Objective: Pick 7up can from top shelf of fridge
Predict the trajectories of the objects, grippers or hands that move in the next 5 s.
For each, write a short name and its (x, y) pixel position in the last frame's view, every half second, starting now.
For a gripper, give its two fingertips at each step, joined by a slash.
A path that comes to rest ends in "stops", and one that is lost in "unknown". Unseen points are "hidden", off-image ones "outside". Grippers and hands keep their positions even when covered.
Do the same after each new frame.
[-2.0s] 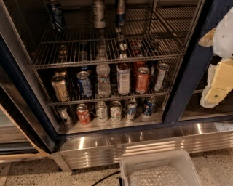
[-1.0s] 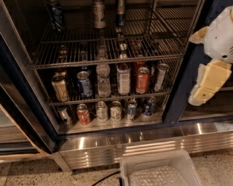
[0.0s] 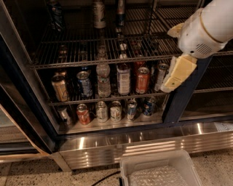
robot gripper with yellow fingers: (164, 90)/(168, 33) (153, 85)/(160, 30) (142, 80)/(151, 27) (130, 79)/(143, 27) (113, 73)/(131, 23) (106, 67)/(127, 22) (105, 64)/(126, 22) (100, 62)/(122, 22) (95, 55)/(121, 18) (89, 46)/(117, 14) (83, 43)/(112, 12)

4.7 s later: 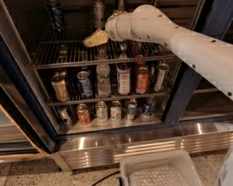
robot gripper with yellow fingers: (85, 43)/(114, 12) (82, 43)/(111, 12) (80, 41)/(110, 11) (79, 37)/(111, 9) (77, 31)/(111, 9) (75, 27)/(110, 9) (76, 25)/(110, 9) (77, 24)/(110, 9) (80, 23)/(108, 9) (82, 21)/(106, 10) (80, 23)/(108, 9)

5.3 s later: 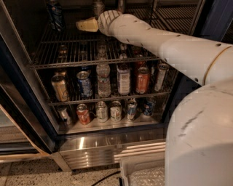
robot gripper with yellow fingers: (77, 25)/(111, 9) (77, 21)/(110, 7) (78, 19)/(110, 7) (80, 18)/(111, 6) (83, 16)/(113, 5) (81, 14)/(111, 5) (83, 12)/(112, 4) (85, 11)/(110, 5) (89, 9)/(106, 6) stops

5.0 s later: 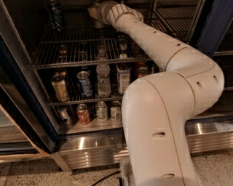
white 7up can: (99, 13) (98, 13) (98, 11) (101, 12) (103, 12) (106, 14) (110, 21) (114, 25) (116, 28) (118, 30) (120, 33)
robot gripper with yellow fingers: (89, 9)/(106, 6) (89, 8)/(105, 5) (88, 7)/(105, 4) (91, 7)/(108, 4) (93, 7)/(111, 4) (96, 10)/(114, 5) (98, 17)/(117, 11) (102, 21)/(121, 13) (104, 24)/(124, 15) (106, 26)/(126, 17) (107, 29)/(128, 19)

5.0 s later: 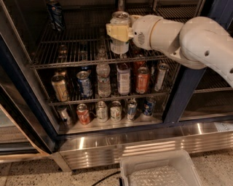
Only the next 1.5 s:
white 7up can: (120, 33) (127, 35) (130, 38) (131, 40)
robot gripper with yellow fingers: (107, 29)/(128, 19) (115, 32)/(136, 21) (118, 35)/(138, 22) (118, 37)/(138, 23)

